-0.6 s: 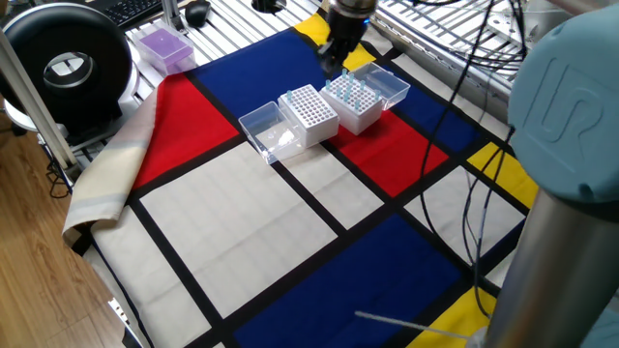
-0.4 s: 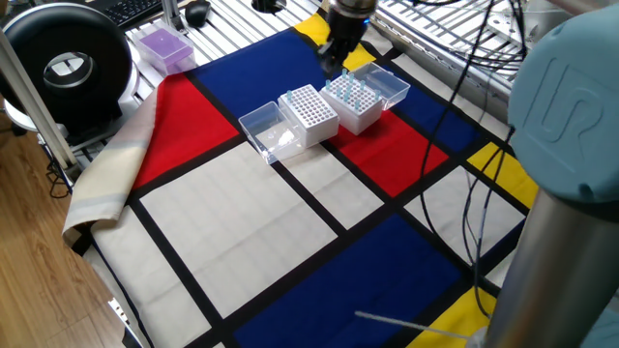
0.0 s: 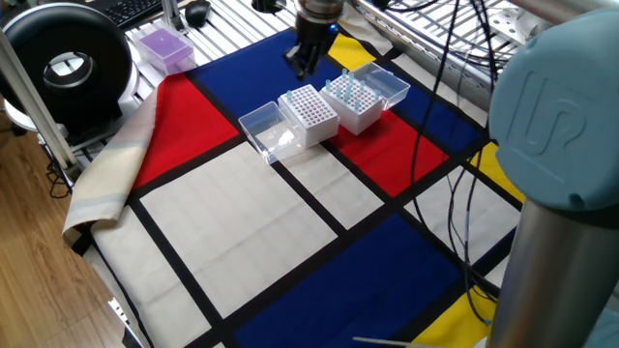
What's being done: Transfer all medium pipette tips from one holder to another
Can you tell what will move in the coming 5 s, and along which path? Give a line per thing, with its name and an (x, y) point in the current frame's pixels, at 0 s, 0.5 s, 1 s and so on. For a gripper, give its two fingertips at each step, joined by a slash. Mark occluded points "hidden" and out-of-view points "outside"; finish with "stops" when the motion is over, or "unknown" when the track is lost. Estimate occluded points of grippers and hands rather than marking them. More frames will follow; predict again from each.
light blue pipette tip: (290, 102) (290, 102) (290, 102) (290, 102) (290, 102) (290, 102) (291, 101) (291, 99) (290, 97) (291, 89) (296, 79)
gripper: (300, 80)/(311, 73) (285, 84)/(296, 77) (279, 87)/(289, 80) (278, 91)/(288, 83) (279, 93)/(289, 86) (283, 95)/(291, 89) (286, 93)/(292, 89) (285, 92)/(291, 88) (284, 88)/(289, 85) (285, 80)/(289, 77) (289, 69)/(293, 66)

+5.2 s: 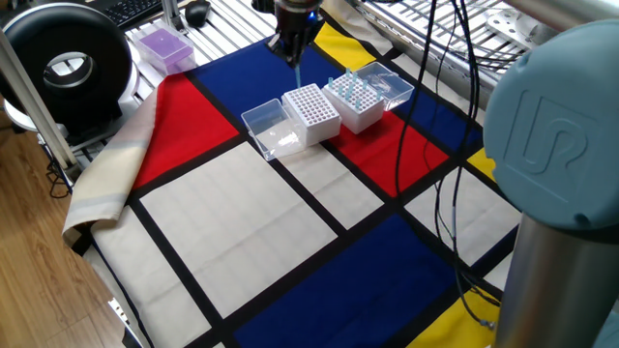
light blue pipette tip: (298, 75) (312, 67) (327, 62) (337, 61) (344, 63) (345, 66) (344, 70) stops
gripper: (292, 65)/(295, 63) (305, 55)/(308, 53) (320, 49)/(323, 47) (331, 50)/(334, 48) (337, 54)/(340, 51) (338, 58)/(341, 55) (337, 60)/(340, 57) (336, 61)/(339, 58) (335, 65)/(341, 60) (338, 71)/(345, 64) (333, 72)/(340, 67)

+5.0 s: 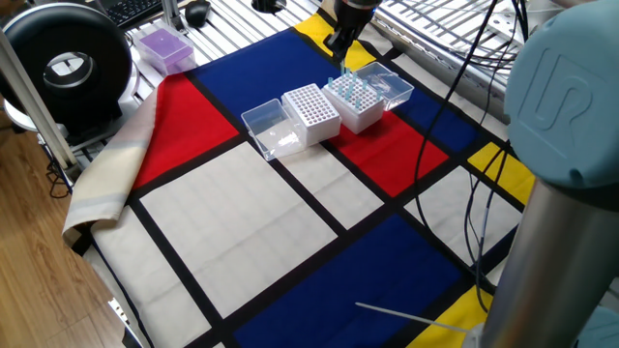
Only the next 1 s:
gripper: (338, 71)/(345, 65) (329, 73)/(335, 68) (314, 75)/(318, 71)

